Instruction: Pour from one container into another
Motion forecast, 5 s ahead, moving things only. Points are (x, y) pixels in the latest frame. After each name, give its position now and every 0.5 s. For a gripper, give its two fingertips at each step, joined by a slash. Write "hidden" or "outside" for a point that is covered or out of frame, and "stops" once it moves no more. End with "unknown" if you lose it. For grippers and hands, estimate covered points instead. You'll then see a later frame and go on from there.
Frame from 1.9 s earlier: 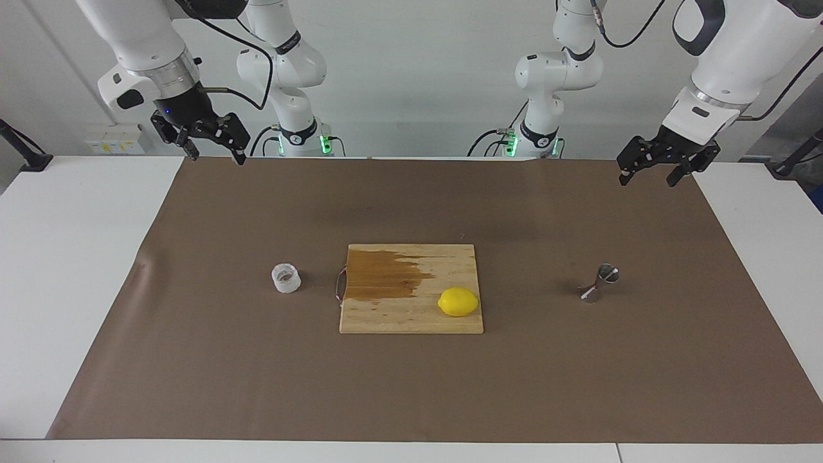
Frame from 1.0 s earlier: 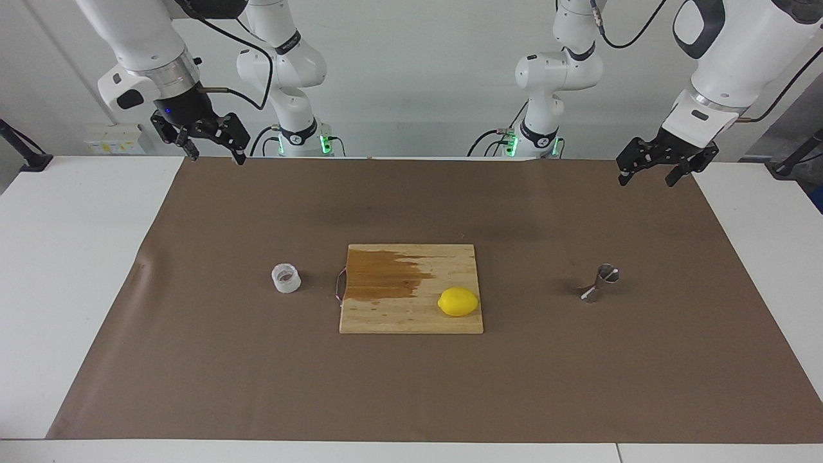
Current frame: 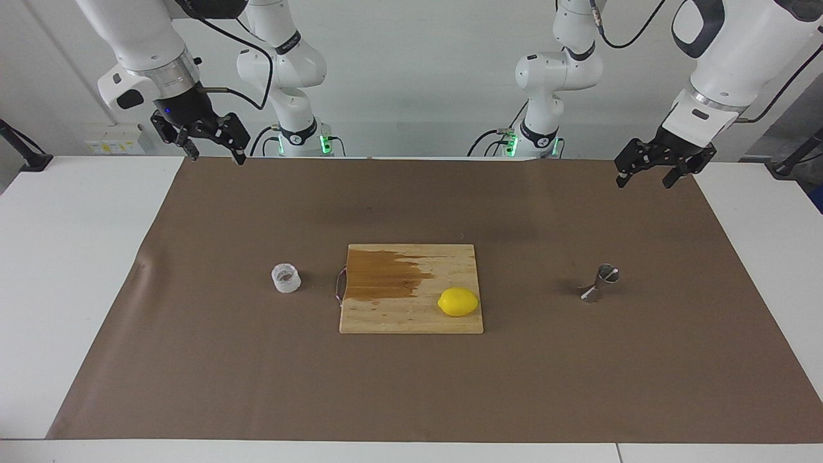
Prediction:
robot's left gripper: (623, 184)/(665, 184) (614, 207)/(644, 201) (600, 228)/(617, 209) (601, 250)/(612, 225) (603, 261)/(607, 232) (610, 278)/(611, 248) (609, 288)/(609, 257) (609, 290)/(608, 259) (606, 288)/(605, 262) (604, 286)/(603, 263) (601, 284)/(600, 262)

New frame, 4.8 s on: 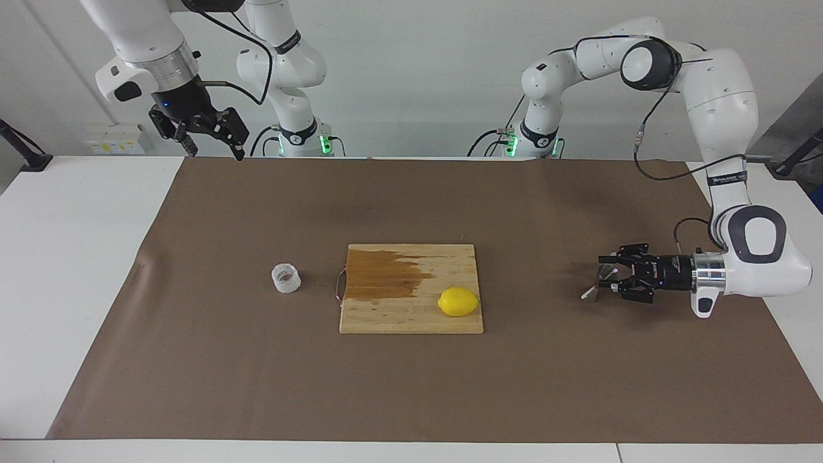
metal jigger: (599, 283) (599, 283) (599, 283) (597, 283) (588, 277) (563, 260) (522, 253) (472, 250) (419, 247) (400, 246) (395, 250)
robot's left gripper: (601, 284)/(600, 262) (601, 282)/(600, 263) (601, 281)/(601, 264) (600, 281)/(600, 264) (594, 278)/(593, 261) (574, 261)/(574, 243) (527, 248)/(527, 230) (476, 248)/(474, 229) (416, 245)/(412, 226) (396, 241)/(390, 223) (393, 248)/(386, 232)

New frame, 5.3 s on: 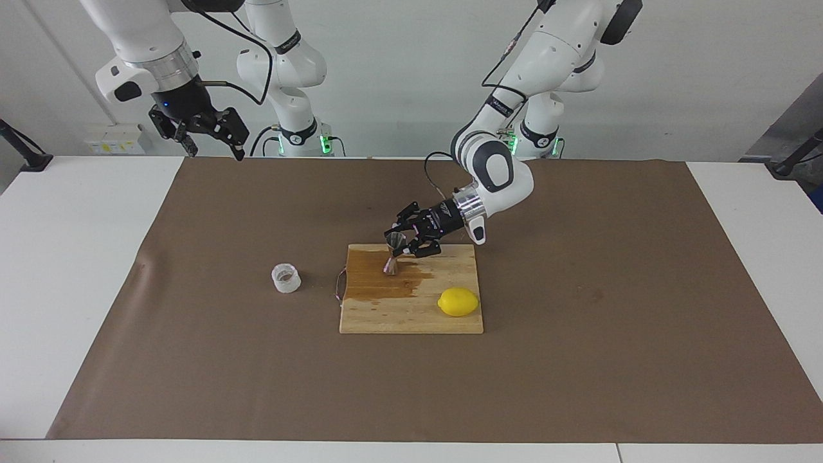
robot's left gripper: (393, 255)/(386, 239) (391, 256)/(383, 240) (391, 259)/(382, 243) (396, 265)/(382, 241) (394, 265)/(378, 237) (389, 252)/(373, 224) (406, 241)/(396, 219) (413, 239)/(411, 223) (424, 232)/(439, 226) (447, 220)/(479, 221) (507, 227)/(545, 227)
robot's right gripper: (196, 153)/(240, 156) (196, 153)/(240, 156) (195, 151)/(239, 154) (190, 159)/(236, 151) (165, 187)/(209, 164) (164, 213)/(197, 183) (209, 266)/(224, 232) (262, 298)/(269, 265) (284, 300)/(287, 267) (288, 295)/(291, 263) (291, 293)/(293, 261)

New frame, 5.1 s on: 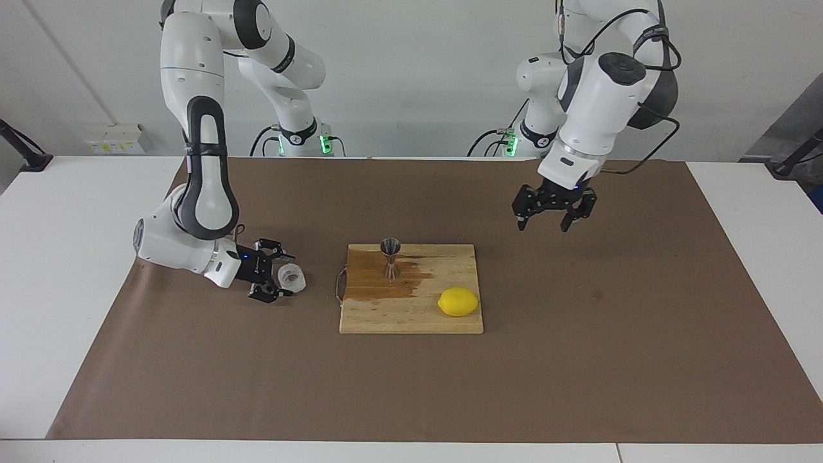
small translucent white cup: (292, 278) (296, 273) (321, 261) (347, 250) (364, 240) (377, 235) stops
robot's left gripper: (524, 228)/(564, 229) (571, 210)/(612, 212) (626, 196)/(670, 196) (622, 191)/(666, 191) (629, 191)/(672, 190) (627, 190)/(670, 189) (633, 189)/(674, 189) (627, 187)/(669, 187) stops
robot's right gripper: (292, 293)/(294, 262) (298, 286)/(299, 270) (313, 280)/(315, 262) (346, 263)/(348, 244) (358, 254)/(361, 236) (372, 248)/(374, 230) (363, 250)/(366, 232) stops

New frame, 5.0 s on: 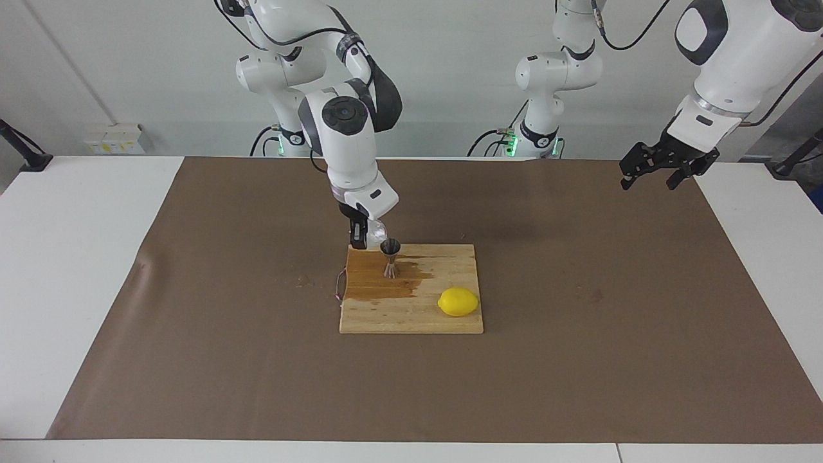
small translucent white cup: (374, 233) (374, 233) (371, 233) (361, 237) (326, 247) (287, 258) (292, 271) stops
robot's right gripper: (362, 247)/(363, 230) (362, 247)/(363, 230) (360, 248)/(360, 231) (361, 251)/(360, 234) (322, 263)/(322, 246) (289, 271)/(289, 256) (294, 284)/(293, 269) (284, 284)/(285, 254) (257, 252)/(273, 219) (252, 243)/(287, 226) (223, 192)/(265, 192)

